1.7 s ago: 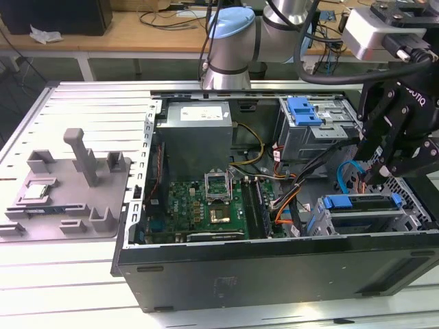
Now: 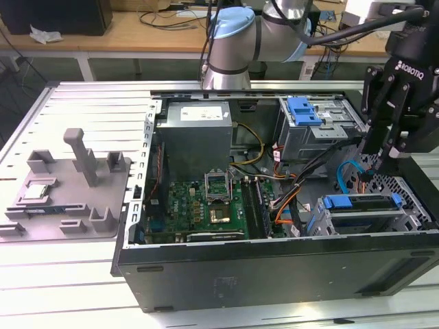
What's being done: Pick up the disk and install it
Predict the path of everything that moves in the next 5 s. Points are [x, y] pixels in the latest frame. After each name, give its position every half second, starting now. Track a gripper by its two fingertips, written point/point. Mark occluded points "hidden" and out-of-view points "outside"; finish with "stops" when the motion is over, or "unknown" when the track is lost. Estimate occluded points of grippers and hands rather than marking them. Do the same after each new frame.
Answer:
gripper: [372, 154]/[386, 171] [375, 154]/[389, 170] [371, 148]/[384, 162] [375, 148]/[387, 162] [379, 149]/[390, 162] [381, 145]/[393, 157] [382, 144]/[394, 155] [384, 146]/[396, 157] [382, 147]/[392, 157] stops

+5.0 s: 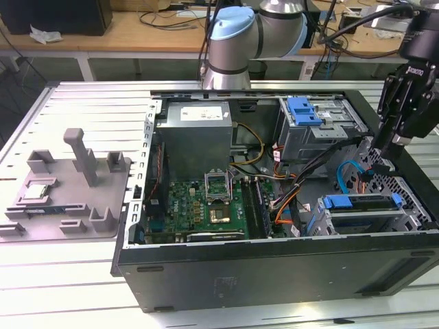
gripper: [381, 149]/[390, 159] [382, 152]/[391, 161] [382, 156]/[391, 165] [380, 162]/[388, 169] [379, 163]/[387, 171] [379, 164]/[386, 172] [379, 165]/[386, 173] [379, 166]/[386, 173] [380, 168]/[384, 172] stops

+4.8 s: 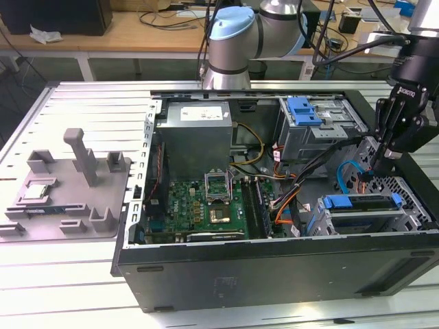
black power connector with colored wires: [378, 169] [378, 170] [377, 171] [377, 171] [377, 172] [376, 172] [376, 172] [375, 173] [375, 176] [375, 178] [375, 180]

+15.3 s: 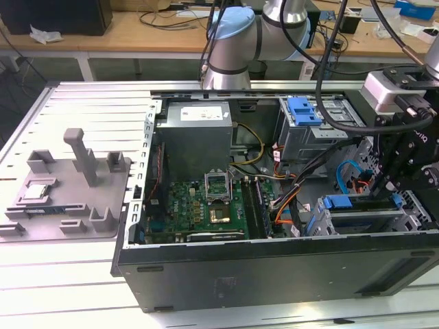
gripper: [380, 190]/[383, 193] [381, 189]/[383, 193] [381, 189]/[383, 192] [381, 189]/[383, 192] [380, 190]/[382, 194] [380, 191]/[382, 195] [380, 192]/[382, 196] [379, 193]/[381, 196] [379, 193]/[381, 197] [379, 193]/[381, 197] [378, 174]/[396, 200]

